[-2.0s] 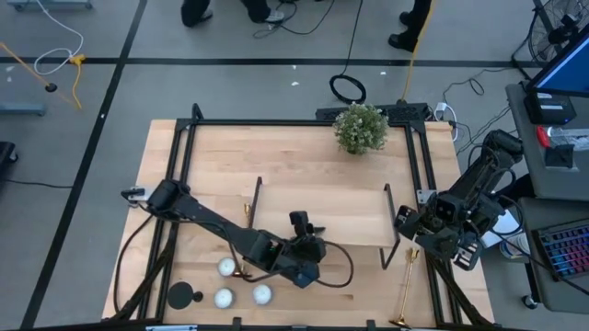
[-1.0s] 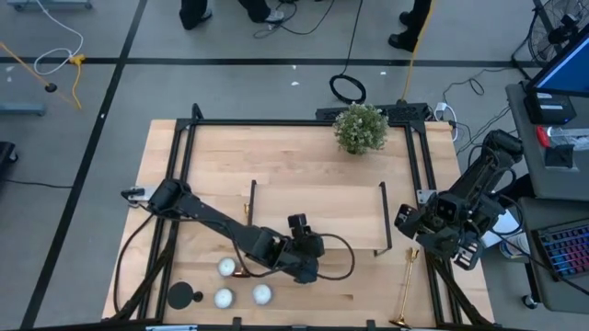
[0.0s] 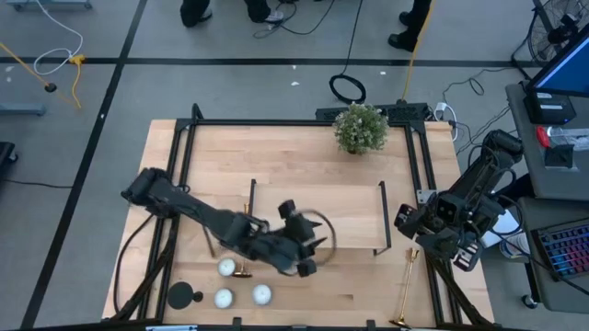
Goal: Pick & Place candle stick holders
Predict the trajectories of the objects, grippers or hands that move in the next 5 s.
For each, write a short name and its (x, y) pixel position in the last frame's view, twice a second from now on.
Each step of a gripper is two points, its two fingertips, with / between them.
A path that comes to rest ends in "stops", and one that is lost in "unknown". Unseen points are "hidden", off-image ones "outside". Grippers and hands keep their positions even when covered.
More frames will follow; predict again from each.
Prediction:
robot's left gripper: (323, 223)/(328, 236) (311, 231)/(313, 237) (288, 237)/(288, 238) (281, 243)/(281, 243) (278, 249)/(278, 250) (277, 251)/(277, 251) (275, 256)/(276, 256) (274, 257)/(274, 258) stops
robot's right gripper: (416, 239)/(399, 229) (392, 233)/(382, 223) (385, 203)/(384, 202) (413, 203)/(413, 203) (424, 235)/(424, 235) (413, 284)/(413, 284) (377, 223)/(377, 223) (373, 206)/(373, 206) (379, 195)/(379, 195) (400, 204)/(400, 204) (387, 218)/(387, 218)

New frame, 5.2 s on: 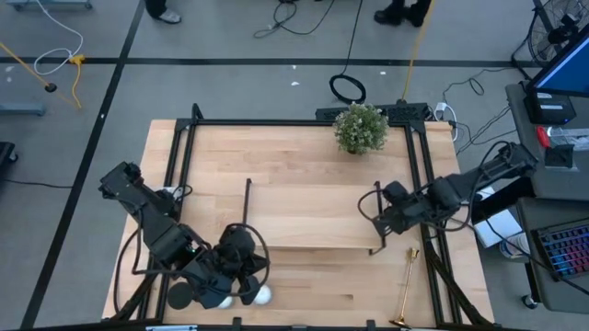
robot's left gripper: (270, 262)/(270, 263) (268, 264)/(268, 265) (271, 261)/(271, 261) (276, 254)/(276, 254) (279, 215)/(279, 216) (264, 192)/(264, 193) (228, 202)/(229, 202) (225, 209)/(225, 209) (206, 223)/(207, 223) (210, 227)/(211, 227) (230, 235)/(231, 234)
robot's right gripper: (382, 217)/(382, 217) (380, 213)/(380, 213) (380, 201)/(380, 201) (371, 183)/(371, 183) (368, 173)/(368, 173) (352, 192)/(352, 191) stops

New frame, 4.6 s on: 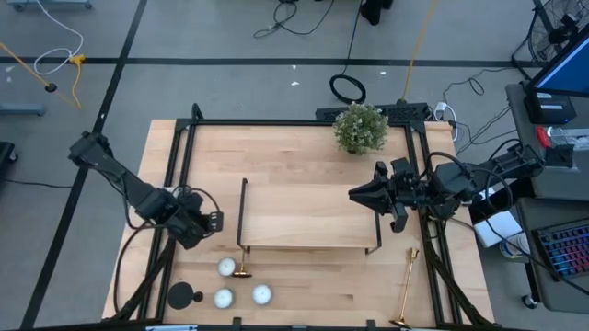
gold candlestick holder: (244, 243) (244, 243) (244, 243) (244, 243) (244, 243) (242, 243) (240, 243) (234, 240) (221, 224) (214, 192) (241, 196)
robot's left gripper: (213, 230)/(215, 229) (229, 233)/(231, 233) (232, 226)/(239, 224) (239, 232)/(246, 231) (241, 236)/(249, 234) (239, 237)/(247, 235) (242, 237)/(243, 237) (245, 236)/(246, 236) (222, 216)/(222, 216) (217, 183)/(218, 183) (245, 177)/(246, 177)

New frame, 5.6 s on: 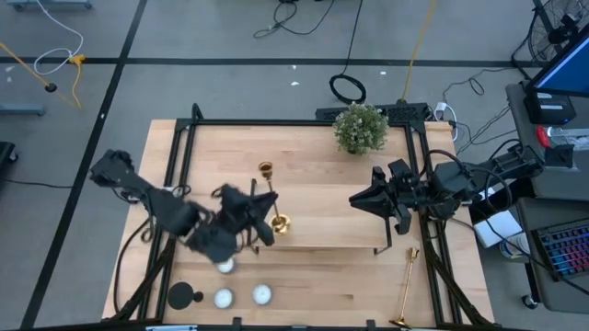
gold candlestick holder: (274, 200) (276, 210) (278, 211) (278, 209) (274, 215) (272, 218) (272, 219) (271, 221) stops
robot's left gripper: (277, 193)/(278, 194) (281, 211)/(281, 212) (282, 206)/(283, 207) (283, 197)/(284, 197) (275, 208)/(276, 209) (276, 212)/(277, 212) (276, 214)/(277, 215) stops

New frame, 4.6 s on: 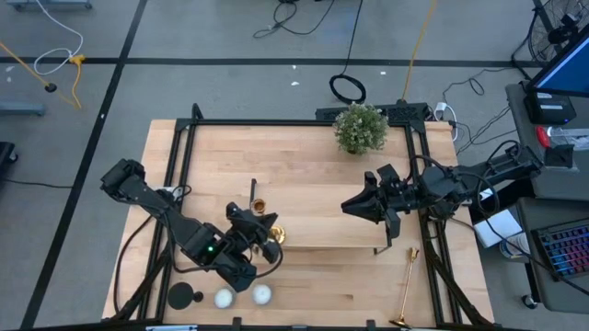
robot's left gripper: (277, 213)/(279, 215) (276, 211)/(281, 216) (277, 207)/(282, 212) (278, 208)/(283, 213) (276, 211)/(281, 216) (272, 210)/(282, 220) (272, 212)/(282, 222) (265, 212)/(274, 222) (259, 234)/(267, 245) (247, 258)/(254, 267) (214, 230)/(222, 240)

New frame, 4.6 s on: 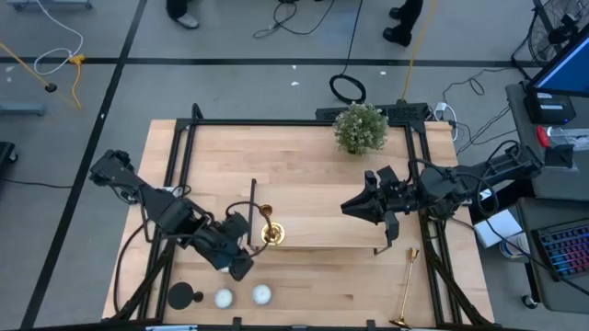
robot's left gripper: (244, 255)/(252, 264) (205, 222)/(214, 231) (208, 209)/(215, 220) (206, 221)/(209, 235) (207, 235)/(214, 245) (216, 239)/(220, 251) (207, 242)/(212, 254) (217, 260)/(224, 272) (225, 258)/(227, 274) (225, 257)/(224, 282) (224, 258)/(224, 279)
robot's right gripper: (342, 210)/(341, 207) (341, 203)/(340, 199) (340, 193)/(340, 189) (340, 192)/(340, 189) (335, 193)/(335, 190) stops

